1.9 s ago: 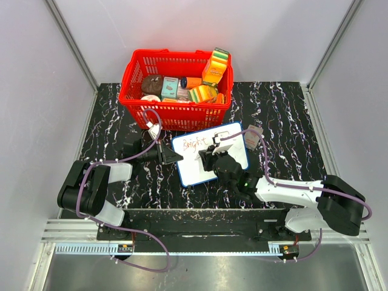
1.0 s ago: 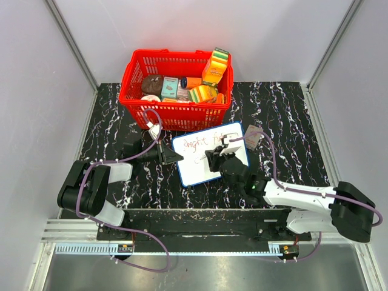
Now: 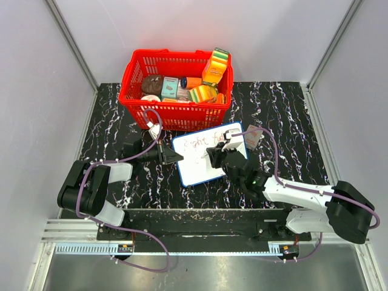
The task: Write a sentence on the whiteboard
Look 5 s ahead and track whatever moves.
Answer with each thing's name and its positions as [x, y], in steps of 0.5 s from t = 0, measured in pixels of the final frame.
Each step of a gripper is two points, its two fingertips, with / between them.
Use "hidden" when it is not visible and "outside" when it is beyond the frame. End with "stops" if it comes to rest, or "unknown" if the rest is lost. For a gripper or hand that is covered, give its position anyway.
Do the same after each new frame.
white marker with red end: [217, 150] [218, 149] [217, 150] [218, 150] [219, 150] [219, 150] [220, 150] [220, 151] [222, 150] [224, 145] [223, 144]
robot's right gripper: [210, 148]/[210, 148] [211, 147]/[212, 147] [210, 148]/[211, 148] [209, 151]/[210, 151] [212, 151]/[212, 151] [213, 147]/[213, 147] [213, 147]/[213, 147] [214, 150]/[214, 150] [215, 150]/[216, 150] [219, 142]/[219, 142] [215, 141]/[216, 141]

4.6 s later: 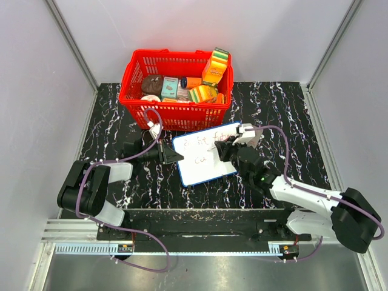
robot's right gripper: [218, 141]/[218, 141] [215, 141]/[216, 141] [215, 144]/[216, 144] [215, 148]/[216, 148] [217, 149]/[218, 149] [220, 145]/[220, 145] [221, 141]/[221, 141] [220, 140]/[221, 140] [220, 143]/[220, 143] [220, 147]/[221, 147] [221, 150]/[222, 149]

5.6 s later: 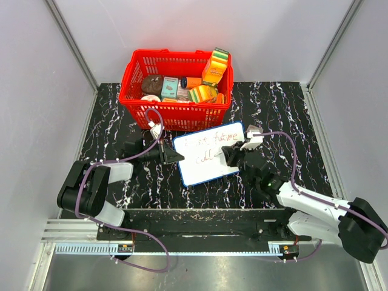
white marker with red end: [230, 149] [232, 145] [232, 145] [231, 146] [230, 148] [232, 150] [230, 151] [231, 151] [232, 157] [234, 167] [235, 181]
robot's left gripper: [184, 158]/[184, 158] [184, 158]/[184, 158] [184, 158]/[184, 158] [184, 158]/[184, 158] [184, 158]/[184, 158] [184, 158]/[184, 158] [184, 158]/[184, 158] [184, 158]/[184, 158] [181, 157]/[184, 158] [170, 151]/[181, 157] [156, 143]/[170, 146]
robot's right gripper: [225, 147]/[225, 147] [227, 142]/[227, 142] [226, 143]/[227, 143] [225, 144]/[225, 144] [224, 145]/[224, 145] [226, 148]/[227, 148] [224, 149]/[225, 149] [226, 149]/[227, 149] [228, 155]/[229, 155] [231, 165]/[232, 165] [234, 178]/[234, 178]

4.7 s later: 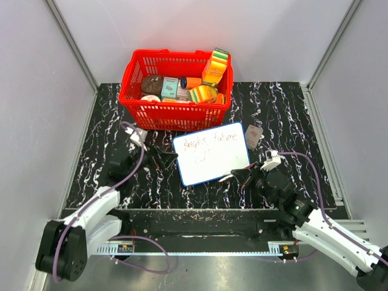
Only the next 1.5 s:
white marker with red end: [236, 173] [234, 186] [229, 188] [223, 190]
robot's left gripper: [164, 148]/[177, 154] [154, 141]/[169, 144] [157, 137]/[171, 140] [160, 139]/[173, 143]
robot's right gripper: [233, 171]/[234, 171] [232, 185]/[233, 185] [230, 189]/[237, 192] [227, 183]/[241, 187]

